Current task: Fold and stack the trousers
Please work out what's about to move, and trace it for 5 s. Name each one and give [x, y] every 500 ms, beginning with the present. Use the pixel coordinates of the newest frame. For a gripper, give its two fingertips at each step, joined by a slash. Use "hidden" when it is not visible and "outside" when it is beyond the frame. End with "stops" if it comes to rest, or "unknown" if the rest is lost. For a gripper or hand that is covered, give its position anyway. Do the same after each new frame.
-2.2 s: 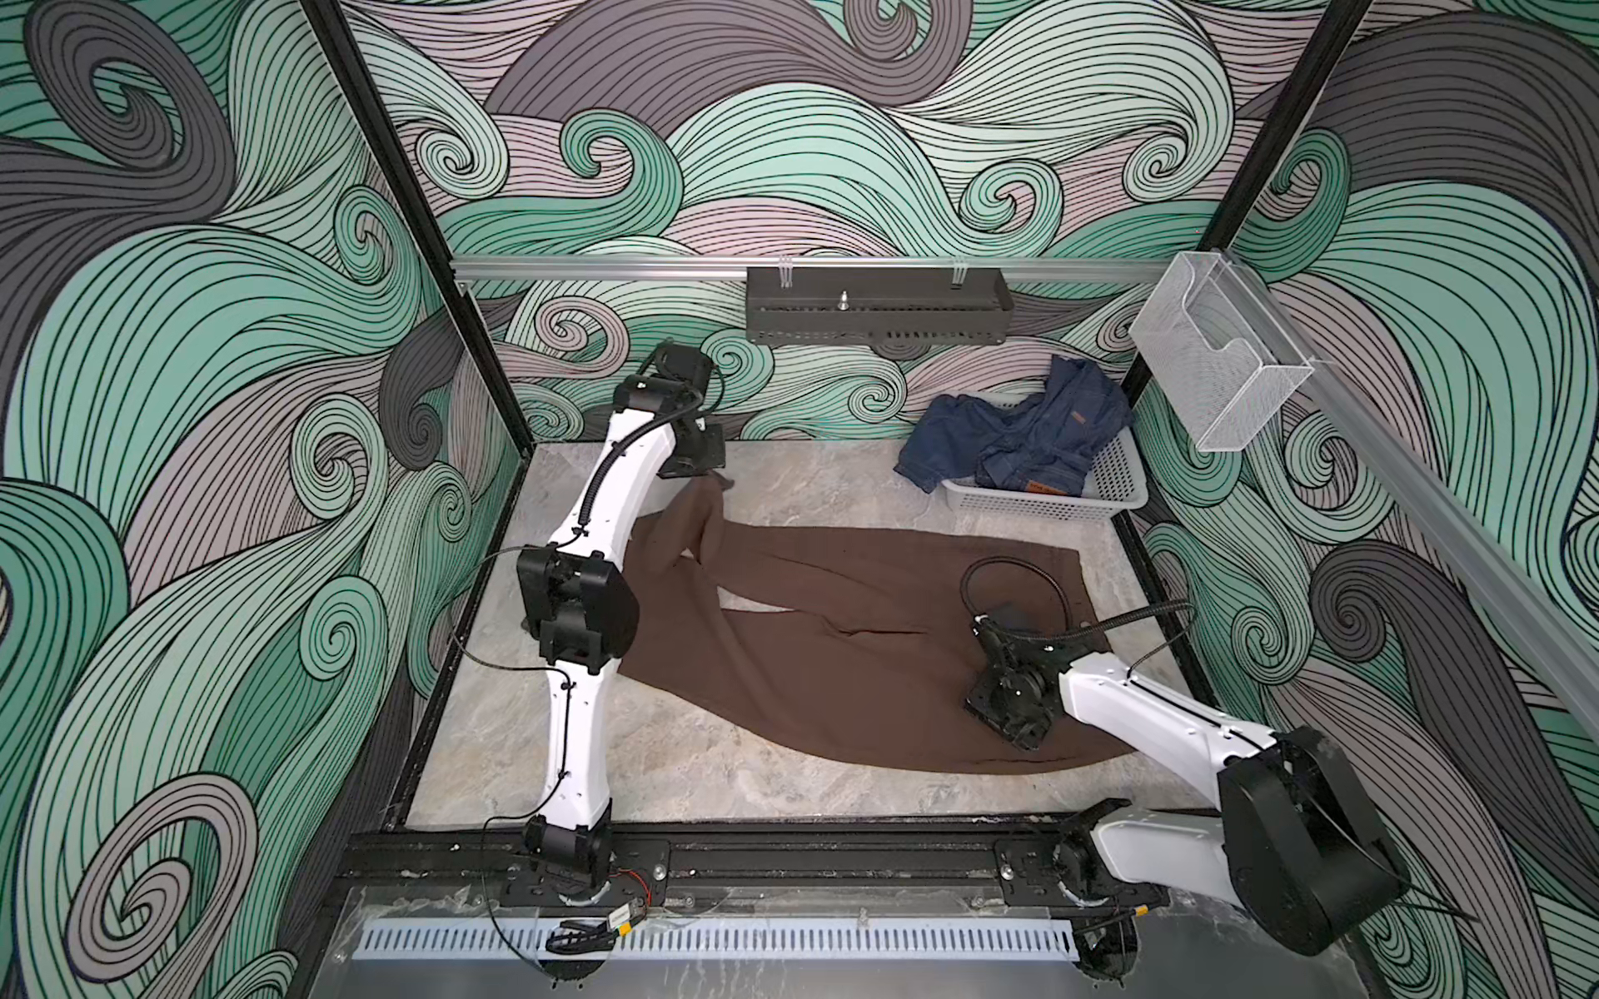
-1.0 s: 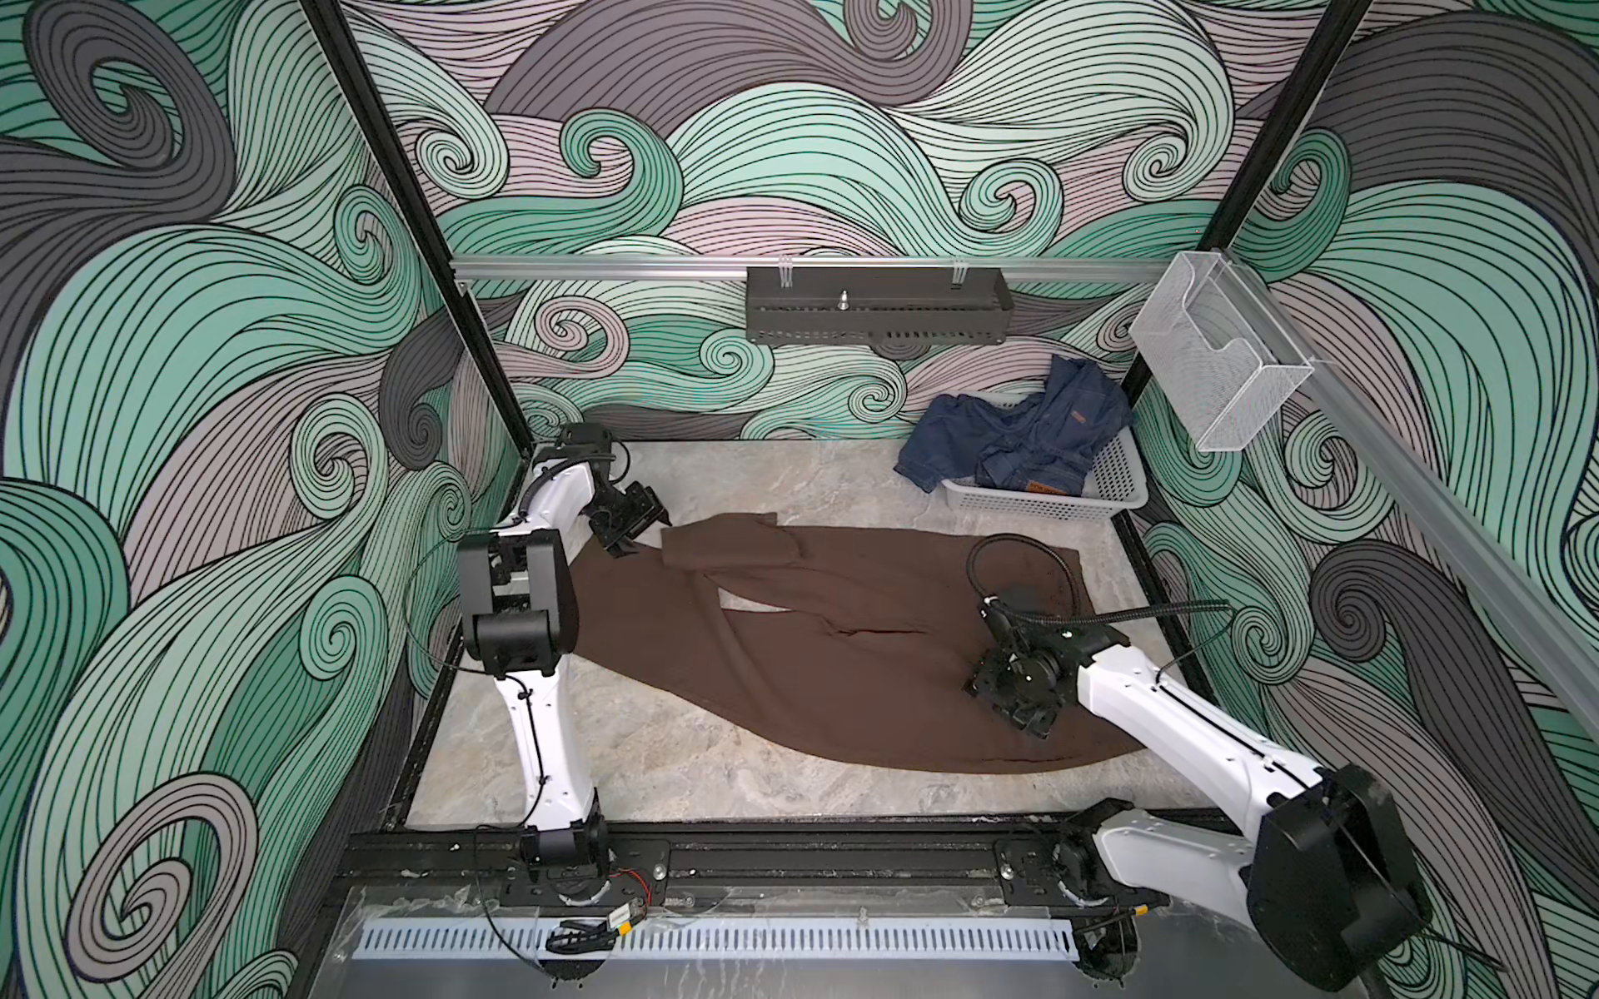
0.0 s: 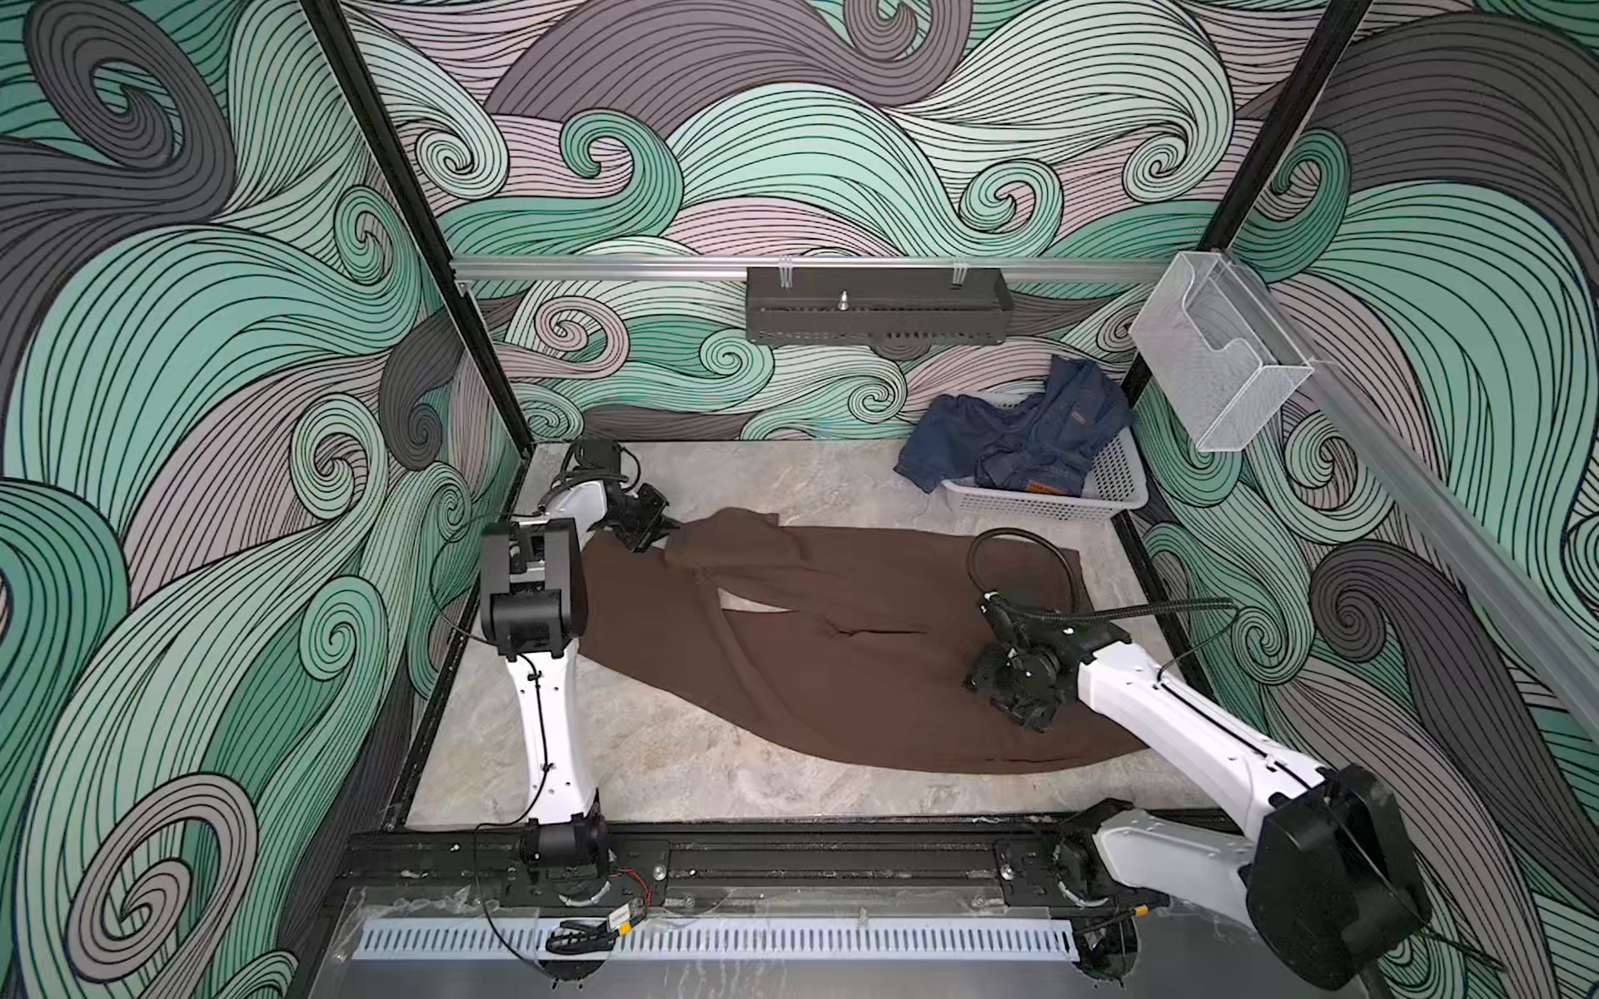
left gripper: [667, 534]/[675, 527] [613, 486]/[618, 480] [568, 492]/[573, 485] [541, 512]/[545, 505] [527, 542]/[530, 534] [541, 536]/[549, 516] [552, 554]/[570, 520] [575, 604]/[596, 571] [578, 642]/[597, 613] [547, 661]/[560, 641] [517, 679]/[522, 669]
right gripper: [964, 682]/[1034, 732] [968, 657]/[1031, 705] [987, 596]/[1041, 646] [999, 567]/[1041, 614] [1007, 559]/[1034, 602] [1036, 563]/[1067, 613] [1031, 566]/[1072, 623] [1003, 590]/[1053, 646] [989, 599]/[1041, 653] [993, 584]/[1039, 637] [997, 569]/[1037, 622]

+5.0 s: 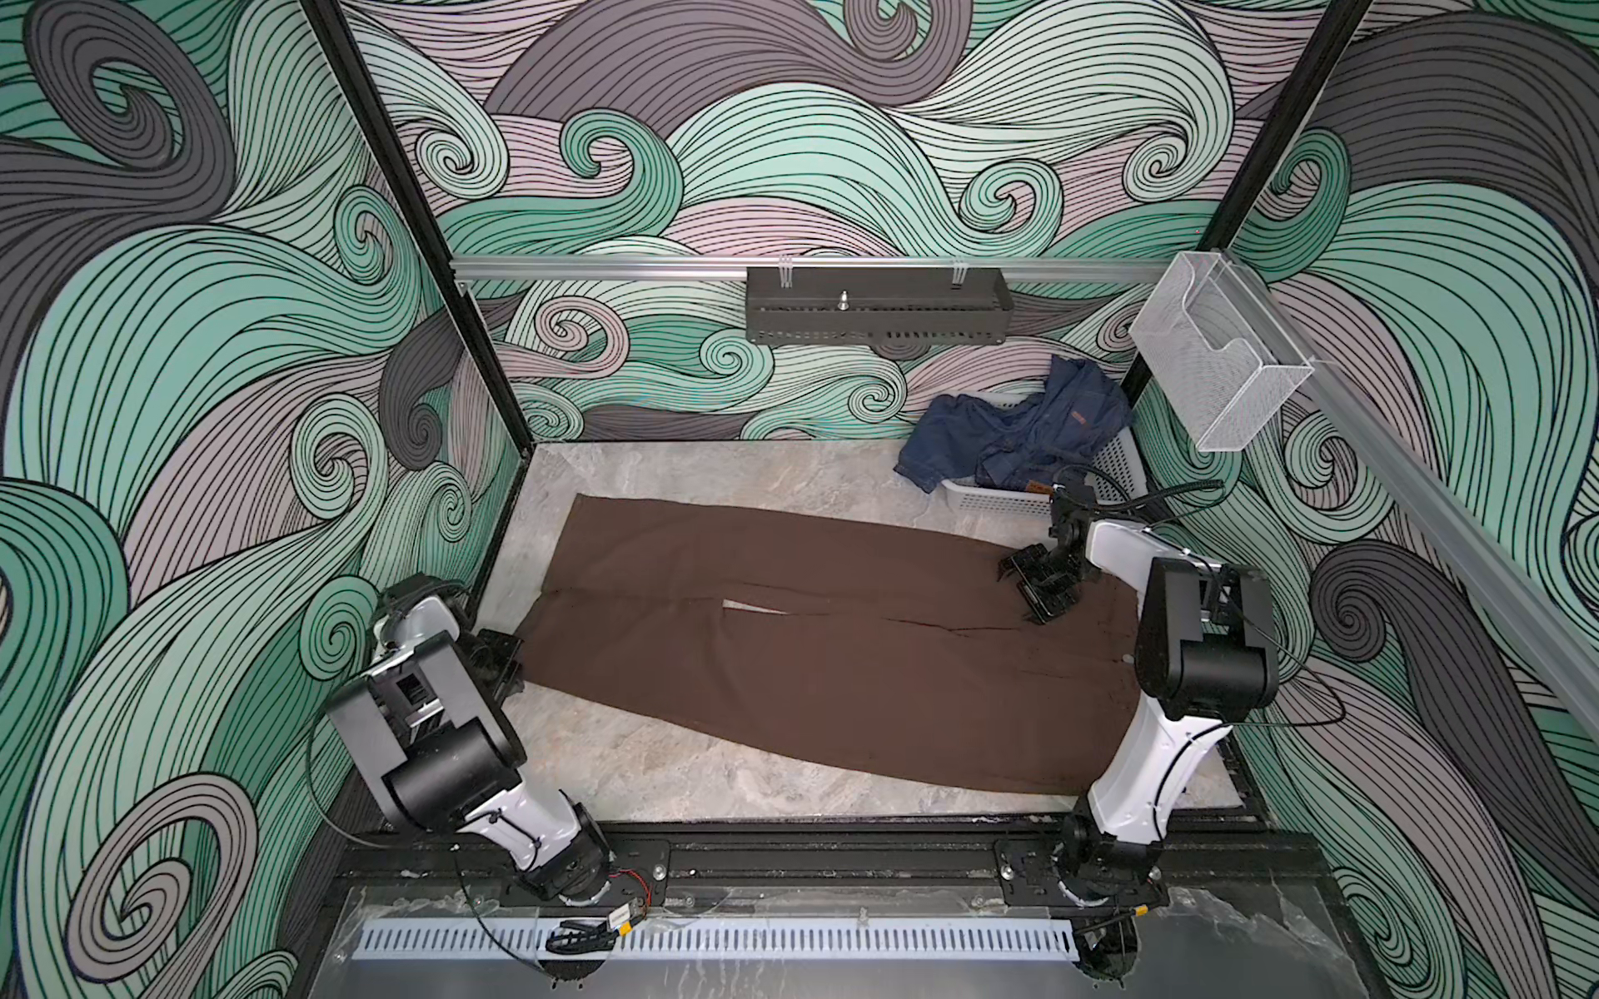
brown trousers: [849, 639] [849, 639] [841, 644] [824, 654] [824, 654] [824, 654] [818, 645] stops
left gripper: [517, 679]/[522, 669] [551, 652]/[565, 629] [556, 659]/[564, 646] [530, 682]/[543, 664] [548, 653]/[574, 618] [553, 640]/[588, 598] [552, 632]/[587, 591] [559, 622]/[594, 578] [575, 609]/[610, 564] [572, 579]/[605, 542] [583, 554]/[615, 519]
right gripper: [997, 569]/[1037, 622] [1002, 572]/[1039, 624] [1003, 574]/[1042, 628] [1007, 589]/[1052, 646] [1016, 618]/[1068, 680] [1025, 650]/[1081, 721] [1027, 640]/[1076, 708] [1048, 624]/[1100, 700] [1084, 619]/[1142, 709] [1097, 572]/[1142, 649] [1109, 534]/[1144, 620]

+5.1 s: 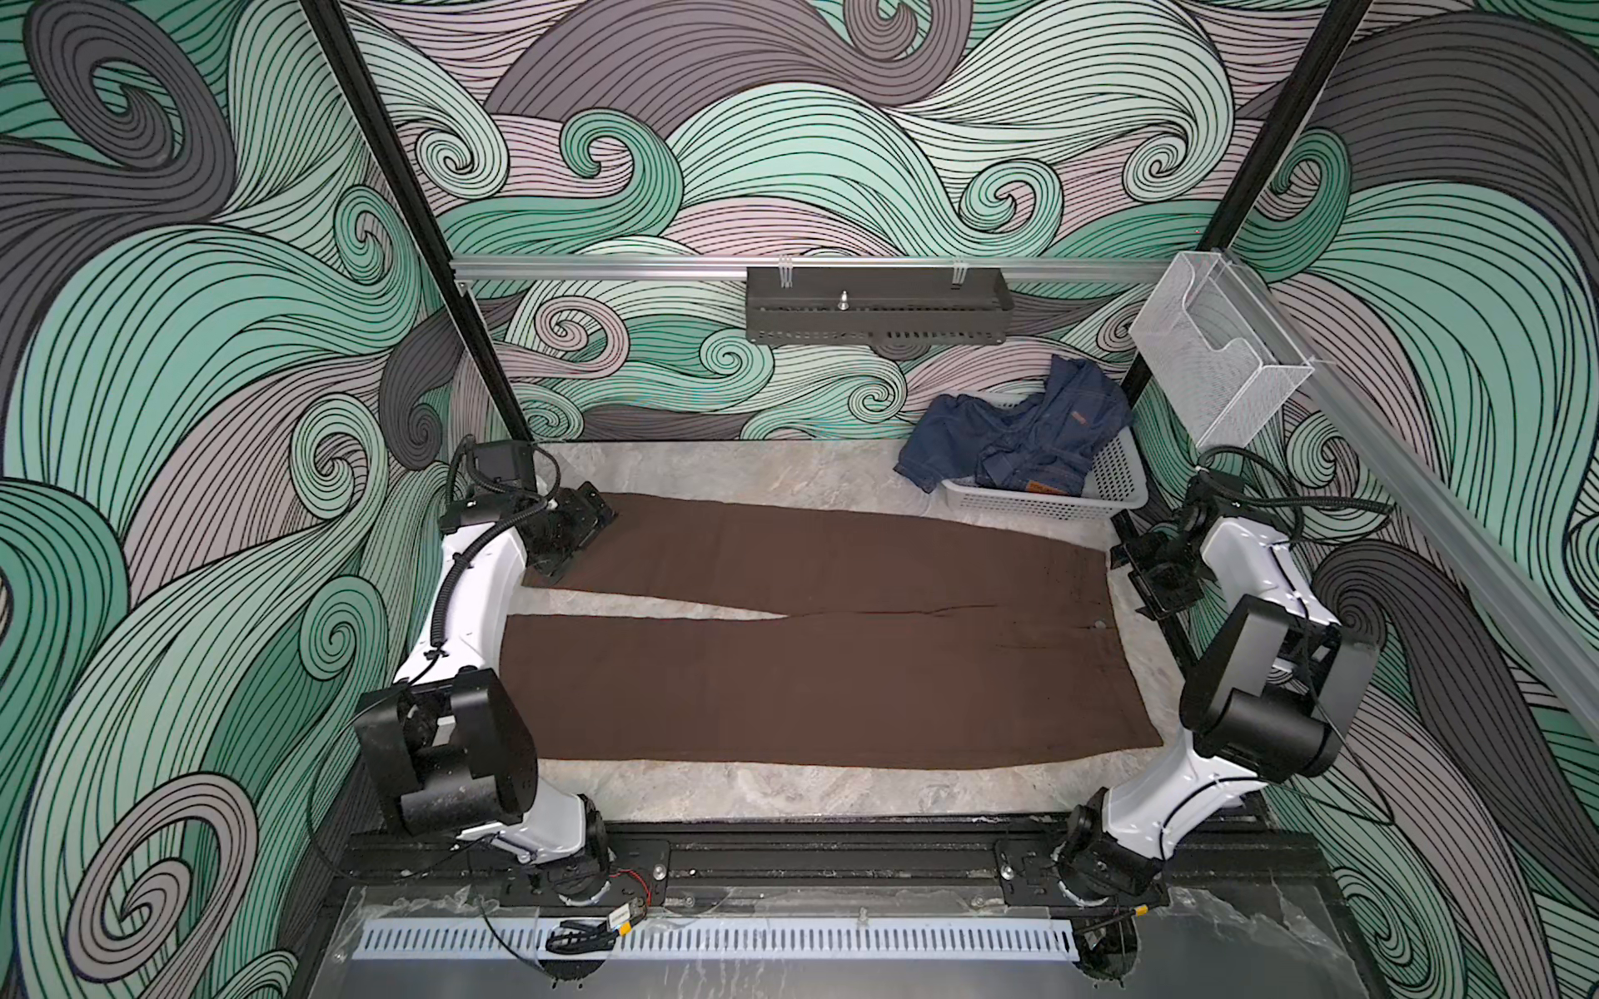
left gripper: [585, 549]/[617, 514] [598, 540]/[630, 507] [605, 532]/[635, 497] [605, 532]/[635, 497] [605, 532]/[635, 497] [605, 532]/[635, 497] [601, 531]/[631, 497] [597, 529]/[627, 497] [587, 504]/[614, 475] [577, 495]/[605, 467] [590, 522]/[612, 497]
right gripper: [1112, 527]/[1144, 614] [1113, 524]/[1142, 587] [1115, 519]/[1145, 574] [1104, 521]/[1134, 574] [1079, 518]/[1111, 564] [1082, 522]/[1112, 562] [1082, 522]/[1106, 555] [1084, 519]/[1102, 547] [1088, 546]/[1102, 566] [1077, 579]/[1094, 607] [1092, 587]/[1112, 619]

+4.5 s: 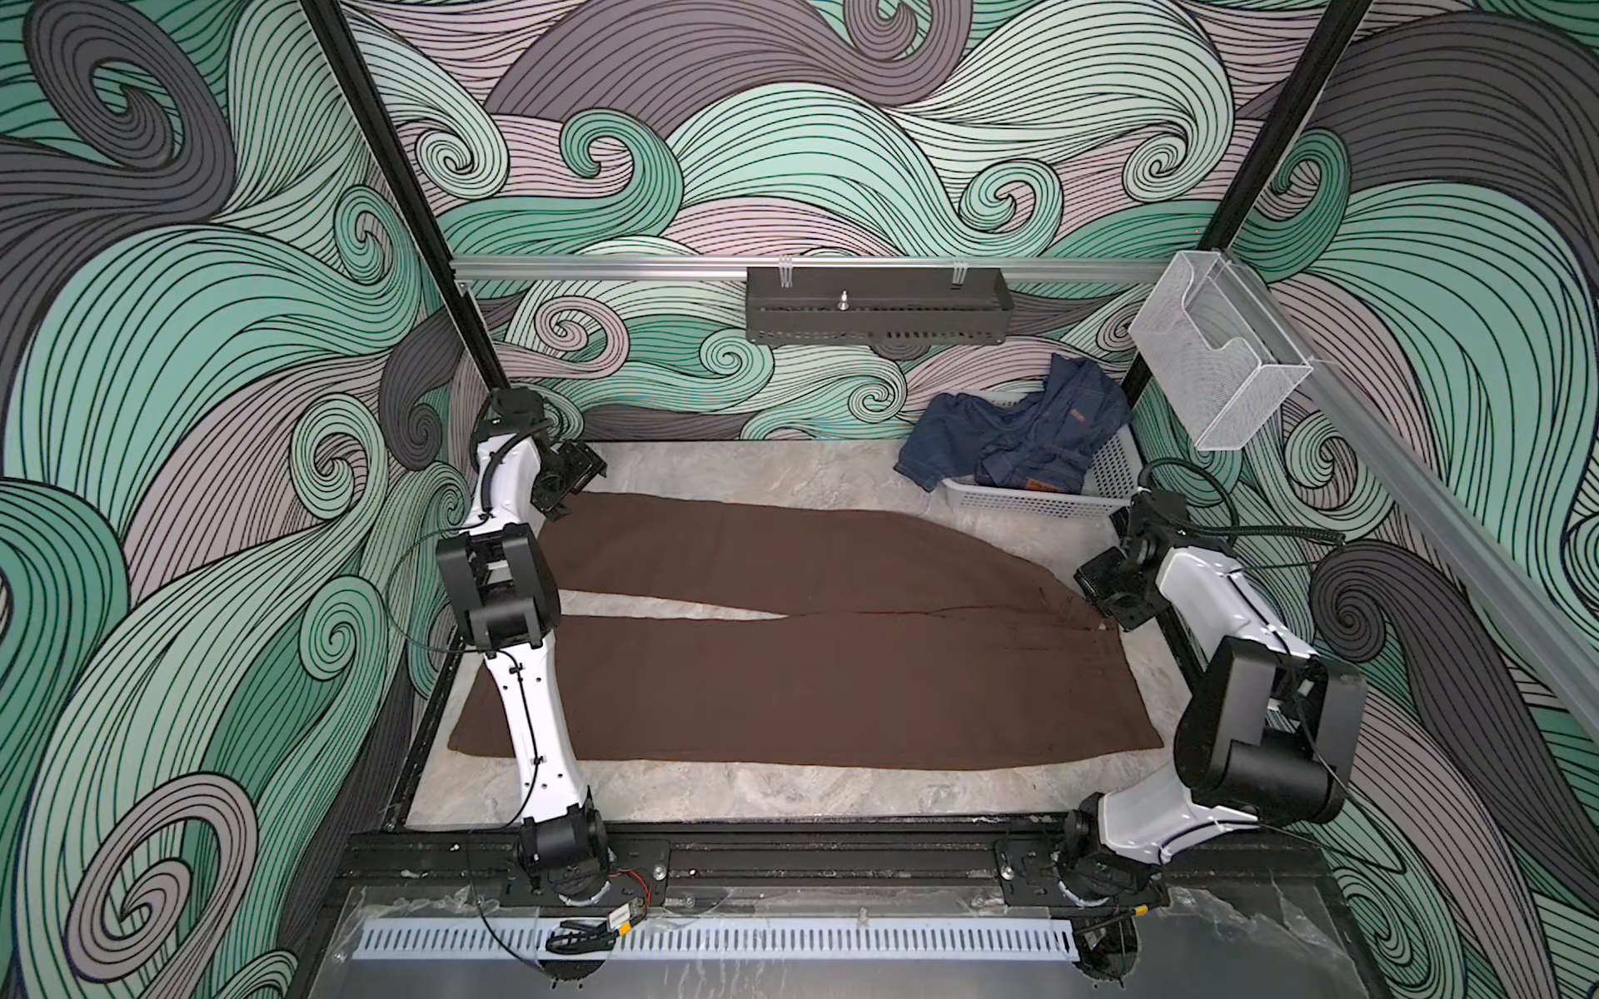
brown trousers: [809, 642] [807, 644] [804, 657] [804, 657] [804, 657] [804, 657] [806, 654] [814, 637] [821, 618] [823, 612] [823, 634]
left gripper: [577, 495]/[605, 467] [590, 522]/[612, 497] [577, 532]/[601, 509] [550, 487]/[570, 460] [550, 517]/[567, 492] [553, 527]/[567, 508] [550, 517]/[559, 505] [528, 480]/[533, 470] [518, 451]/[520, 444] [517, 469]/[520, 462] [501, 531]/[503, 523]
right gripper: [1077, 579]/[1094, 607] [1092, 587]/[1112, 619] [1118, 591]/[1136, 629] [1114, 589]/[1134, 629] [1114, 589]/[1134, 629] [1114, 589]/[1134, 629] [1115, 584]/[1133, 621] [1119, 556]/[1129, 578] [1128, 524]/[1132, 536] [1135, 514]/[1138, 525] [1138, 546]/[1143, 558]

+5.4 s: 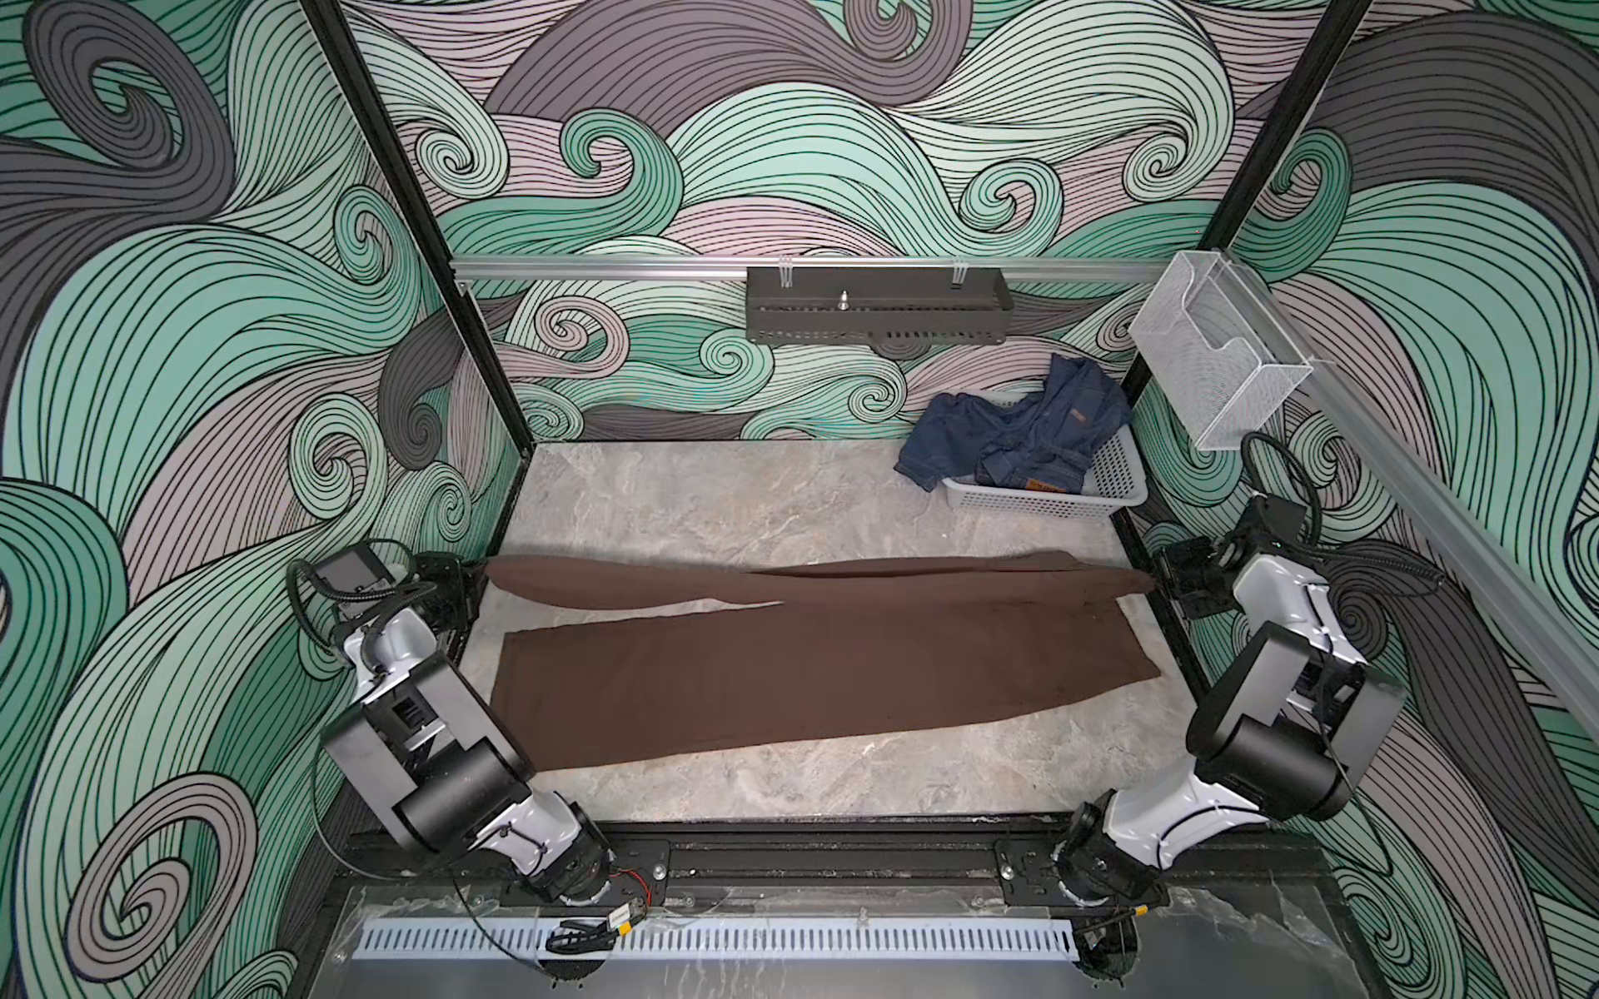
left gripper: [485, 574]/[485, 564] [481, 605]/[481, 595] [474, 654]/[472, 646] [470, 664]/[468, 654] [466, 669]/[463, 661] [480, 699]/[477, 689] [476, 676]/[474, 666] [463, 596]/[463, 586] [478, 599]/[478, 589] [484, 571]/[484, 561] [476, 595]/[474, 585]
right gripper: [1152, 574]/[1154, 584] [1159, 605]/[1161, 615] [1165, 643]/[1167, 653] [1169, 646]/[1172, 656] [1177, 650]/[1180, 661] [1169, 672]/[1171, 685] [1163, 644]/[1166, 656] [1146, 562]/[1151, 572] [1138, 549]/[1143, 559] [1117, 534]/[1122, 546] [1121, 536]/[1126, 549]

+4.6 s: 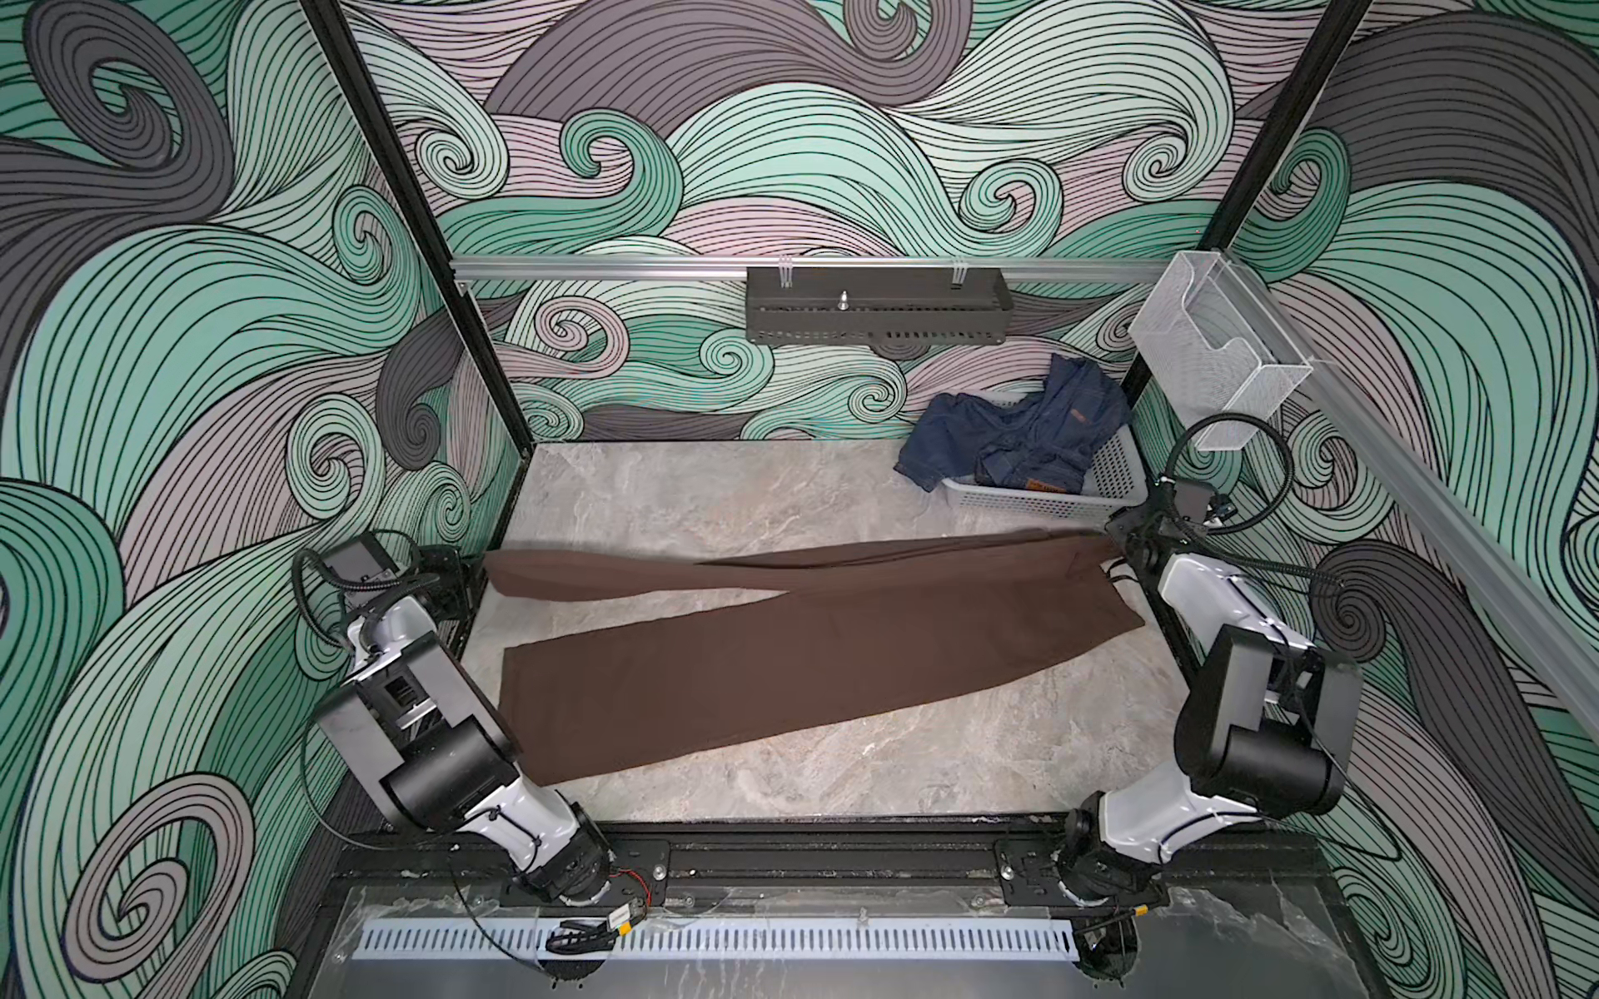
left gripper: [485, 567]/[485, 557] [475, 599]/[472, 589] [494, 673]/[491, 663] [502, 684]/[500, 674] [500, 684]/[498, 674] [495, 682]/[492, 672] [489, 675]/[486, 665] [477, 652]/[474, 642] [478, 651]/[475, 641] [491, 691]/[489, 681] [500, 721]/[497, 711]
right gripper: [1114, 532]/[1119, 544] [1122, 537]/[1127, 549] [1118, 578]/[1123, 590] [1121, 594]/[1127, 608] [1123, 603]/[1131, 624] [1119, 597]/[1127, 637] [1118, 575]/[1125, 600] [1114, 546]/[1121, 564] [1111, 553]/[1116, 570] [1124, 592]/[1130, 607] [1132, 612]/[1139, 628]

